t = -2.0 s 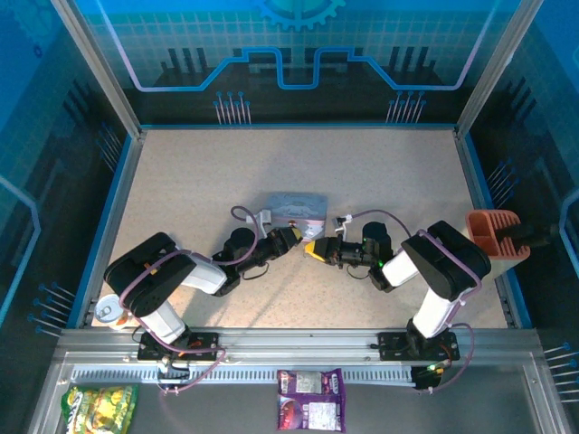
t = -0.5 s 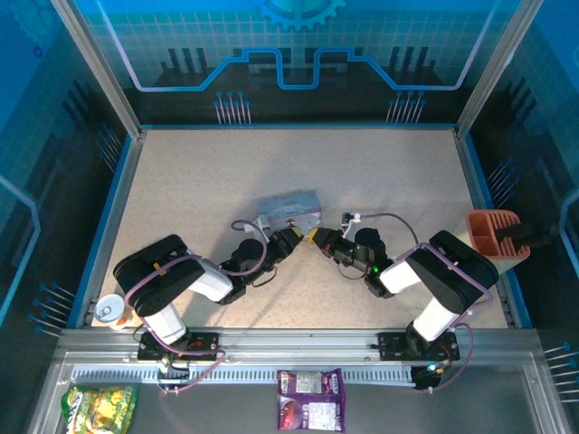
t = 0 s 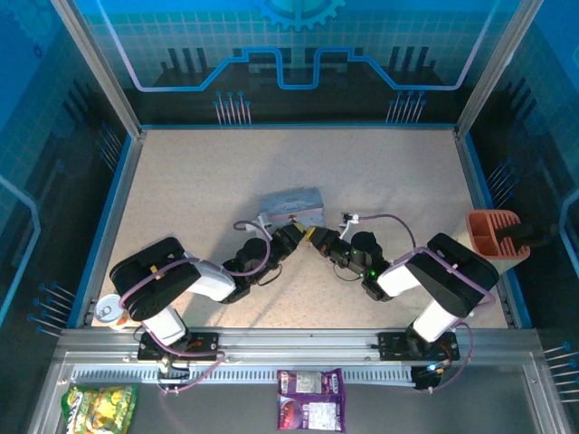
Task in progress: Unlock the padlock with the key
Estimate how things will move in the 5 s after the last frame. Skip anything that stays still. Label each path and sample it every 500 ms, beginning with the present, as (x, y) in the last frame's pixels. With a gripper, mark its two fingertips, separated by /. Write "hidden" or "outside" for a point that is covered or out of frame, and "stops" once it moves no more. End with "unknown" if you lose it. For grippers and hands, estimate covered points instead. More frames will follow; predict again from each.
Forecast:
light blue tin box: (292, 211) (293, 210) (290, 215) (290, 218) (290, 221) (291, 222) (291, 223) stops
small silver key on ring: (306, 237) (307, 235) (305, 239) (304, 241) (303, 243) (303, 244) (303, 244) (303, 245) (305, 248) stops
robot's left gripper: (301, 228)/(302, 227) (303, 227)/(304, 225) (299, 231)/(300, 230) (297, 233)/(299, 231) (297, 236)/(299, 235) (297, 235)/(299, 234) (298, 237)/(300, 236) stops
robot's right gripper: (307, 232)/(308, 232) (310, 228)/(310, 229) (306, 233)/(307, 233) (304, 234)/(306, 235) (304, 242)/(306, 243) (305, 242)/(306, 242) (306, 242)/(306, 242) (305, 241)/(306, 242) (311, 246)/(313, 247) (310, 249)/(312, 250) (306, 248)/(308, 249)

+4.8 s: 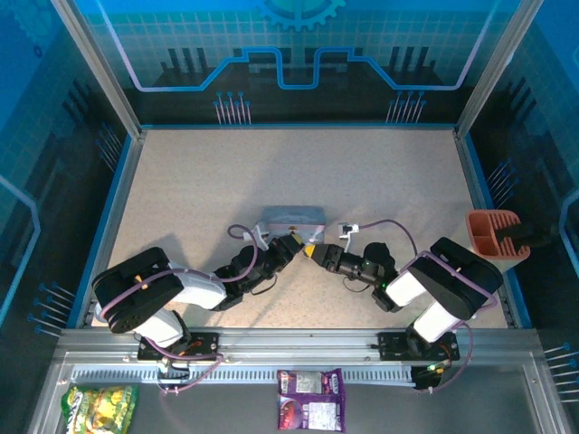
small padlock: (297, 239) (297, 239) (297, 240) (294, 239) (292, 239) (292, 243) (291, 249) (291, 249) (291, 249) (290, 248) (286, 246)
small silver key on ring: (305, 250) (305, 252) (305, 252) (302, 250) (300, 249) (300, 251) (298, 258) (298, 259) (298, 259) (296, 258) (293, 257)
robot's left gripper: (299, 240)/(300, 239) (298, 241)/(299, 240) (298, 241)/(299, 239) (294, 240)/(295, 238) (294, 239)/(295, 238) (295, 241)/(296, 240) (290, 250)/(292, 249) (291, 247)/(293, 245) (291, 247)/(293, 245) stops
robot's right gripper: (307, 249)/(309, 250) (307, 252)/(309, 253) (306, 253)/(307, 254) (303, 250)/(303, 250) (301, 247)/(301, 247) (301, 246)/(303, 249) (307, 250)/(310, 250) (304, 264)/(308, 259) (301, 267)/(305, 262) (293, 267)/(296, 263) (291, 264)/(293, 262)

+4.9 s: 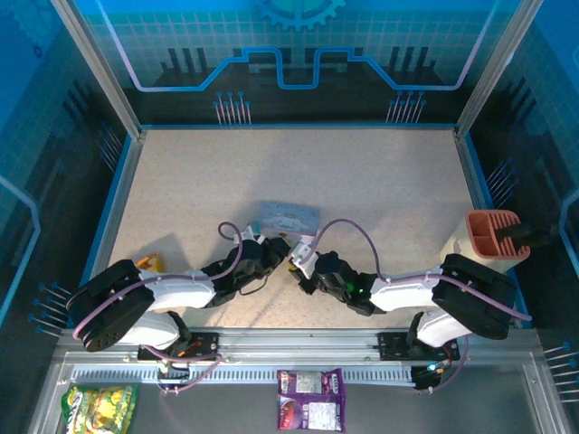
robot's left gripper: (288, 246)/(289, 244) (285, 245)/(286, 244) (281, 243)/(283, 241) (283, 241)/(285, 240) (284, 243)/(285, 241) (285, 244)/(286, 242) (284, 244)/(285, 242) (285, 243)/(286, 241) (292, 247)/(294, 246) (286, 249)/(295, 242) (249, 231)/(265, 222)
robot's right gripper: (292, 264)/(293, 262) (289, 262)/(291, 260) (287, 260)/(289, 257) (289, 261)/(293, 255) (289, 260)/(294, 253) (289, 258)/(294, 252) (289, 254)/(292, 250) (290, 253)/(291, 252) (297, 258)/(297, 258) (302, 257)/(302, 257) (302, 256)/(306, 255)

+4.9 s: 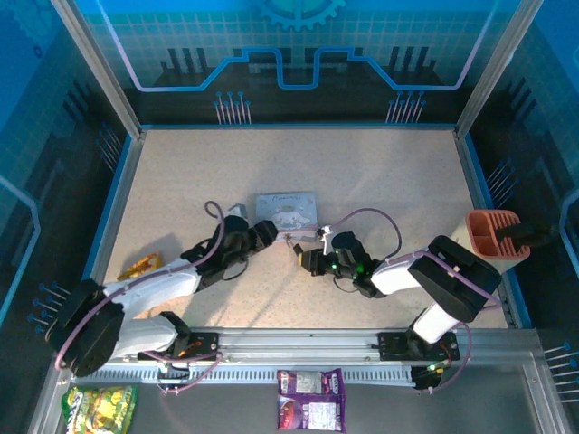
small padlock: (293, 246) (293, 246) (293, 245) (293, 245) (292, 244) (296, 242) (302, 239) (307, 236) (316, 233) (325, 230) (336, 237)
small silver key on ring: (299, 257) (299, 256) (299, 256) (299, 256) (299, 255) (300, 253) (304, 251) (307, 248) (315, 246) (325, 243) (337, 250)
robot's left gripper: (259, 236)/(274, 228) (246, 219)/(264, 214) (253, 226)/(271, 222) (253, 227)/(271, 223) (251, 228)/(269, 223) (253, 229)/(268, 224) (265, 233)/(279, 229) (271, 236)/(285, 231) (271, 236)/(285, 231) (258, 233)/(274, 228) (223, 226)/(244, 223)
robot's right gripper: (301, 256)/(304, 256) (301, 250)/(309, 249) (294, 250)/(306, 249) (289, 249)/(302, 248) (291, 249)/(300, 247) (289, 249)/(293, 249) (301, 244)/(304, 245) (307, 236)/(310, 238) (311, 231)/(313, 233) (316, 228)/(319, 230) (341, 239)/(345, 239)

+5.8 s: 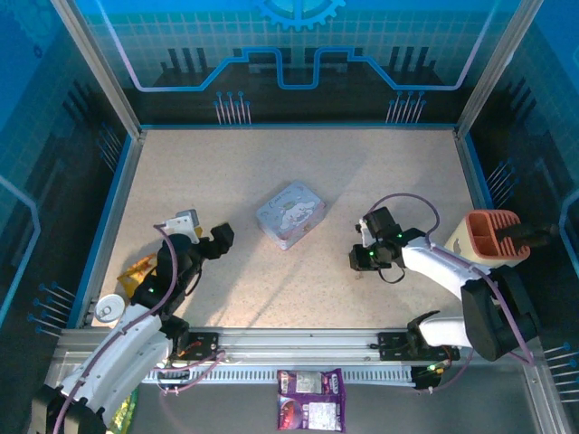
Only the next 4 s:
robot's left gripper: (201, 229)/(226, 224) (194, 228)/(223, 222) (171, 215)/(205, 206) (164, 215)/(197, 209) (185, 204)/(217, 204) stops
robot's right gripper: (353, 263)/(358, 263) (353, 260)/(367, 259) (361, 219)/(380, 214) (371, 222)/(393, 215) (371, 213)/(394, 207) (371, 202)/(400, 196) stops

